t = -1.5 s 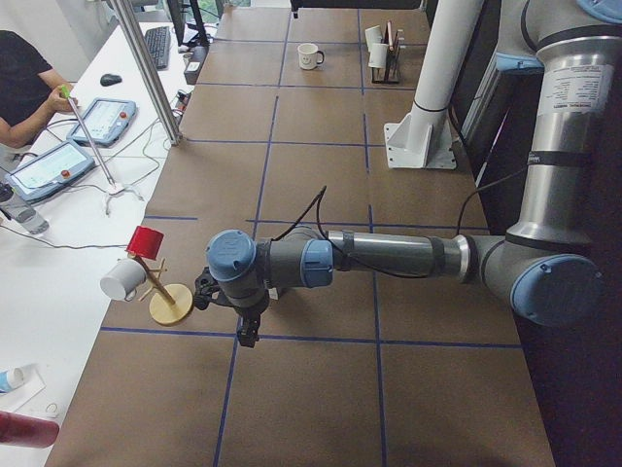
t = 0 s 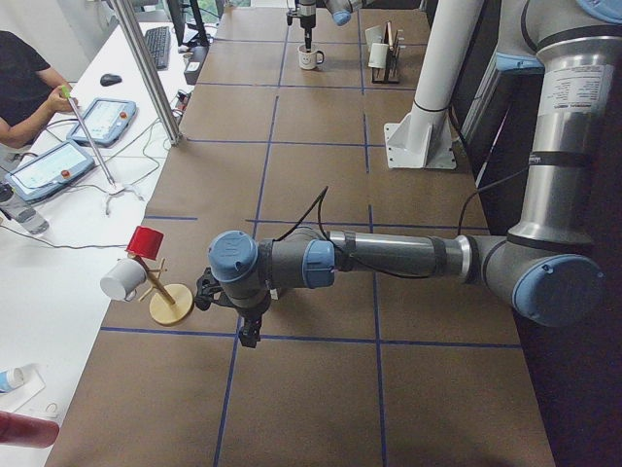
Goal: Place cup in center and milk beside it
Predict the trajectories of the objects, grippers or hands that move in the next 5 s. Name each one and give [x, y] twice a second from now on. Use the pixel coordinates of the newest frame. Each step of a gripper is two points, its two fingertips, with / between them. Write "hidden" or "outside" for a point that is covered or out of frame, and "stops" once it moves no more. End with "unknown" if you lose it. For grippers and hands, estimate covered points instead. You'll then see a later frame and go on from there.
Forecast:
white smiley mug: [309, 56] [303, 60] [293, 92] [285, 122] [286, 126] stops
blue and white milk carton: [267, 273] [267, 273] hidden hidden [267, 273] [267, 273] [267, 273] [267, 273] [265, 256] [259, 216] [253, 177]
left gripper: [248, 347]/[251, 340] [249, 346]/[252, 339] [251, 345]/[254, 337] [250, 340]/[253, 332] [239, 324]/[243, 317] [236, 308]/[240, 301] [240, 293]/[243, 286] [243, 278]/[246, 271] [245, 250]/[248, 243] [246, 205]/[248, 199] [247, 161]/[249, 156]
right gripper: [308, 53]/[308, 49] [301, 55]/[301, 51] [292, 87]/[292, 82] [284, 115]/[285, 111] [284, 118]/[285, 114] [283, 106]/[284, 102] [281, 81]/[282, 77] [279, 55]/[280, 51] [278, 41]/[279, 37] stops

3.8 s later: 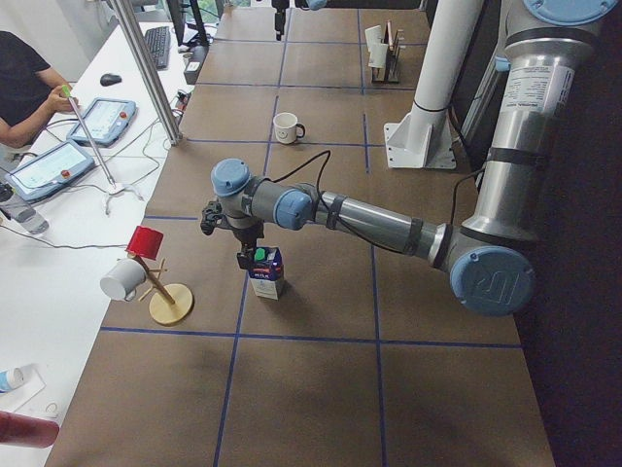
blue and white milk carton: [267, 273] [261, 234] [256, 194] [256, 167] [263, 153] [270, 140] [274, 131] stops
left gripper: [245, 270]/[248, 263] [246, 225]/[248, 219] [246, 181]/[249, 175] [251, 152]/[252, 146] [259, 138]/[260, 133] [266, 124]/[268, 119] [265, 120]/[267, 115] [252, 129]/[253, 124] [235, 151]/[238, 147] [207, 240]/[213, 235] [180, 329]/[189, 324]
right gripper: [278, 41]/[279, 37] [278, 42]/[279, 38] [277, 42]/[278, 39] [277, 42]/[278, 38] [278, 40]/[279, 36] [279, 37]/[280, 33] [278, 31]/[279, 28] [275, 19]/[276, 16] [272, 10]/[273, 7] outside outside

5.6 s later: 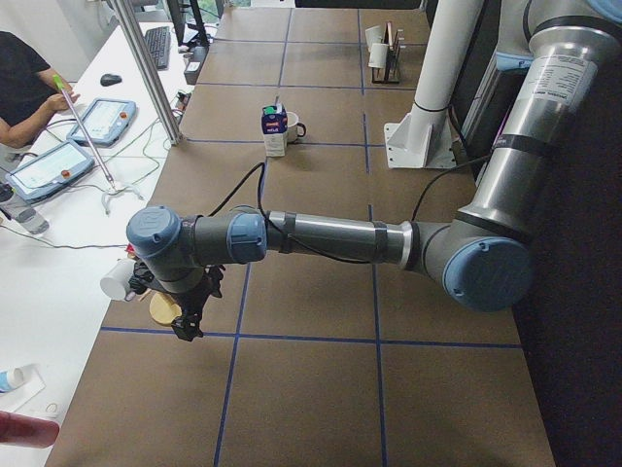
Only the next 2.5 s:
left gripper: [183, 341]/[194, 336] [187, 338]/[198, 333] [193, 337]/[203, 332] [202, 339]/[211, 334] [211, 342]/[219, 337] [218, 344]/[224, 339]

